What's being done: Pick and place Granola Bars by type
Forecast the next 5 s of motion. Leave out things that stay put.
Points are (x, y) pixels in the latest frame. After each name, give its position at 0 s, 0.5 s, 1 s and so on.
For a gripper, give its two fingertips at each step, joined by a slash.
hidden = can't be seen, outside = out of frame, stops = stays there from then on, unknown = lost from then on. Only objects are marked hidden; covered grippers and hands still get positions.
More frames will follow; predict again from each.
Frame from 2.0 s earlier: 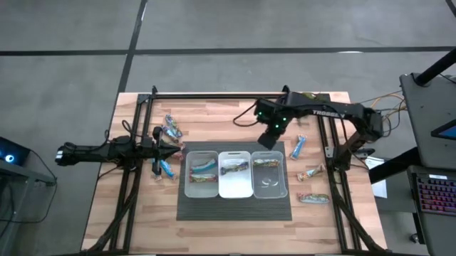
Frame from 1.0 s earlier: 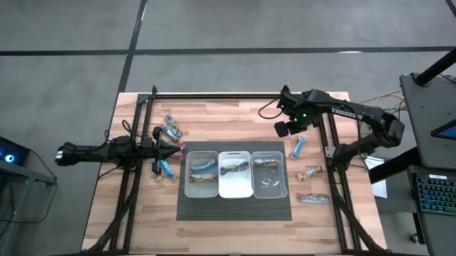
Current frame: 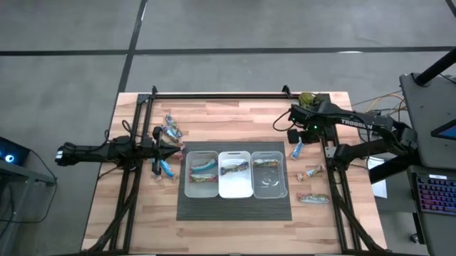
robot's right gripper: (305, 144)/(305, 144) (307, 145)/(307, 145) (303, 143)/(303, 143) (300, 142)/(303, 144) (294, 143)/(302, 147) (293, 144)/(301, 148) (294, 145)/(301, 148) (295, 146)/(300, 148) (295, 146)/(298, 147) (293, 144)/(296, 146) (290, 140)/(293, 141)

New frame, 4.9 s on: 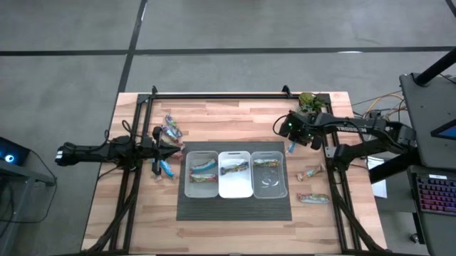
blue granola bar: (294, 141) (289, 136) (286, 135) (279, 130) (272, 129) (270, 140) (271, 151) (270, 157) (269, 163) (269, 165) (269, 167)
robot's right gripper: (291, 140)/(293, 141) (287, 134)/(289, 135) (284, 135)/(286, 136) (276, 129)/(278, 128) (268, 128)/(269, 127) (266, 142)/(267, 140) (267, 157)/(268, 156) (263, 163)/(263, 161) (269, 171)/(269, 169) stops

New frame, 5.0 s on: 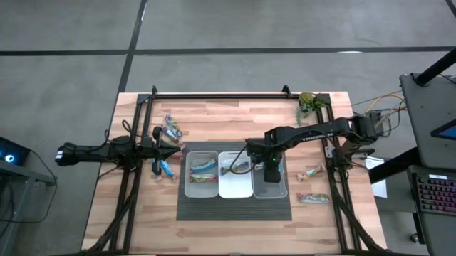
robot's right gripper: (267, 170)/(267, 168) (267, 171)/(267, 169) (265, 171)/(265, 169) (266, 173)/(266, 169) (266, 173)/(265, 169) (265, 170)/(265, 170) (272, 166)/(272, 166) (282, 165)/(282, 165) (300, 166)/(300, 166) (306, 168)/(306, 168) (312, 168)/(312, 168)

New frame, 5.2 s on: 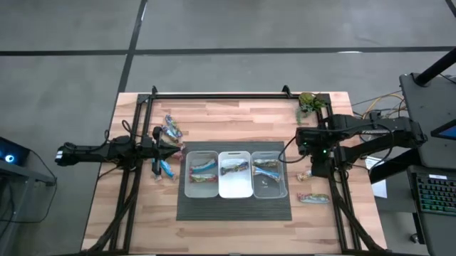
robot's right gripper: (313, 167)/(313, 167) (318, 165)/(318, 165) (322, 167)/(322, 167) (319, 168)/(319, 168) (312, 167)/(312, 167) (300, 164)/(300, 164) (299, 161)/(299, 161) (295, 160)/(295, 160) (293, 161)/(293, 161) (286, 151)/(286, 151) (286, 140)/(286, 140)

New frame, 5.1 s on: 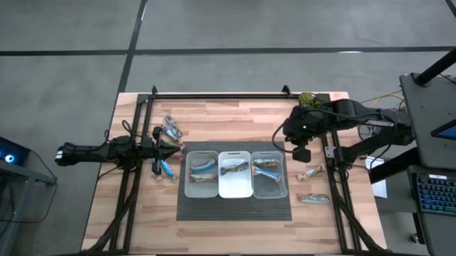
robot's right gripper: (286, 140)/(286, 140) (288, 142)/(288, 142) (298, 156)/(298, 156) (306, 167)/(306, 167) (303, 171)/(303, 171) (302, 177)/(302, 177) (305, 179)/(305, 179) (307, 181)/(305, 177) (306, 182)/(303, 175) (301, 184)/(299, 176) (301, 183)/(299, 175)

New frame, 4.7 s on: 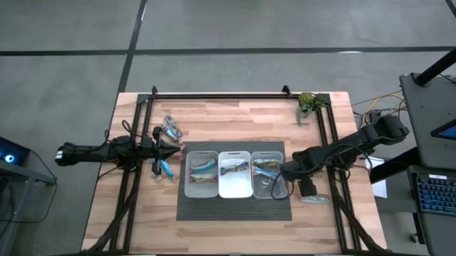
robot's right gripper: (301, 184)/(299, 176) (301, 183)/(299, 175) (303, 182)/(301, 174) (305, 181)/(303, 174) (304, 179)/(303, 175) (302, 178)/(302, 176) (300, 176)/(300, 175) (301, 175)/(301, 174) (298, 172)/(298, 170) (296, 169)/(296, 168) (297, 168)/(297, 167)

